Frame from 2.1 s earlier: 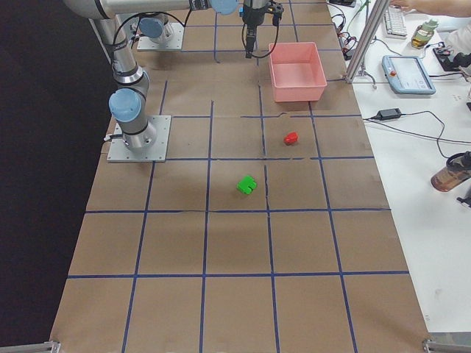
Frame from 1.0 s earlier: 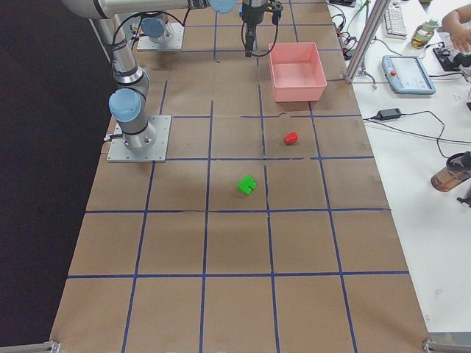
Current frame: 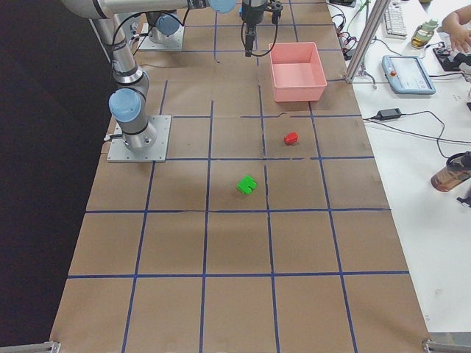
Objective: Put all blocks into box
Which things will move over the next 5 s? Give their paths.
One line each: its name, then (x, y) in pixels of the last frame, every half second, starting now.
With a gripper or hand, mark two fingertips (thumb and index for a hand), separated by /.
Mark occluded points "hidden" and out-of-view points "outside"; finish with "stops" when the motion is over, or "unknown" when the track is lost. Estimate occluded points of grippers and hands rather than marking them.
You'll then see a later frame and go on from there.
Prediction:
green block: (247, 185) (247, 185) (247, 185) (247, 185) (247, 185) (247, 185) (247, 185) (247, 185) (253, 177) (261, 167) (270, 157)
blue block: hidden hidden (247, 12) (247, 12) (247, 11) (248, 9) (251, 8) (267, 7) (277, 21) (286, 40) (294, 60)
left gripper: (248, 57)/(248, 53) (253, 66)/(253, 63) (259, 87)/(258, 83) (265, 135)/(261, 132) (265, 165)/(258, 160) (260, 177)/(251, 171) (255, 188)/(245, 181) (253, 189)/(246, 183) (259, 181)/(252, 176) (268, 171)/(261, 165) (276, 160)/(269, 154)
right gripper: outside outside outside (249, 11)/(249, 8) (249, 10)/(249, 7) (250, 8)/(250, 5) (253, 6)/(253, 4) (269, 4)/(269, 2) (279, 12)/(279, 9) (287, 24)/(287, 20) (295, 36)/(295, 31)

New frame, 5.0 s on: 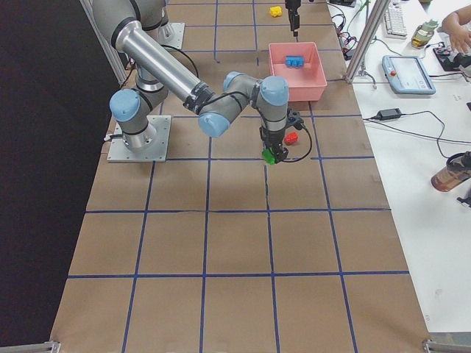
green block: (270, 156) (285, 112) (295, 80) (295, 81) (295, 81) (294, 81) (293, 81) hidden hidden hidden hidden
yellow block: (275, 11) hidden hidden hidden hidden (275, 11) hidden hidden hidden (292, 37) (290, 50)
left gripper: (277, 160)/(269, 154) (291, 116)/(285, 110) (301, 83)/(297, 78) (300, 81)/(298, 76) (299, 79)/(298, 74) (302, 77)/(301, 73) (308, 76)/(308, 72) (308, 92)/(306, 87) (304, 113)/(301, 108) (301, 134)/(296, 128) (298, 141)/(293, 136)
right gripper: (296, 37)/(295, 32) outside outside outside outside (280, 12)/(278, 9) outside outside outside (297, 40)/(295, 36) (295, 42)/(293, 37)

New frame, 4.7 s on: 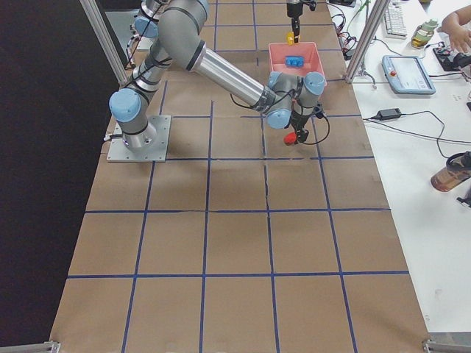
red block: (291, 138) (291, 138) (295, 136) (305, 115) (312, 94) (301, 79) (295, 70) hidden hidden hidden hidden
yellow block: (292, 37) (290, 58) (287, 70) stops
left gripper: (300, 142)/(294, 136) (297, 141)/(293, 137) (299, 138)/(296, 134) (310, 117)/(307, 113) (316, 97)/(314, 92) (305, 83)/(303, 78) (298, 79)/(299, 71) (301, 79)/(300, 71) (303, 80)/(301, 72) (289, 75)/(287, 68) (268, 68)/(266, 61)
right gripper: (297, 40)/(295, 36) (293, 43)/(292, 38) (284, 30)/(284, 26) outside outside outside outside outside outside outside outside
person's hand: (469, 43)/(465, 51) (469, 43)/(465, 51) (469, 43)/(465, 51) (462, 42)/(456, 49) (456, 40)/(447, 46) outside outside outside outside outside outside

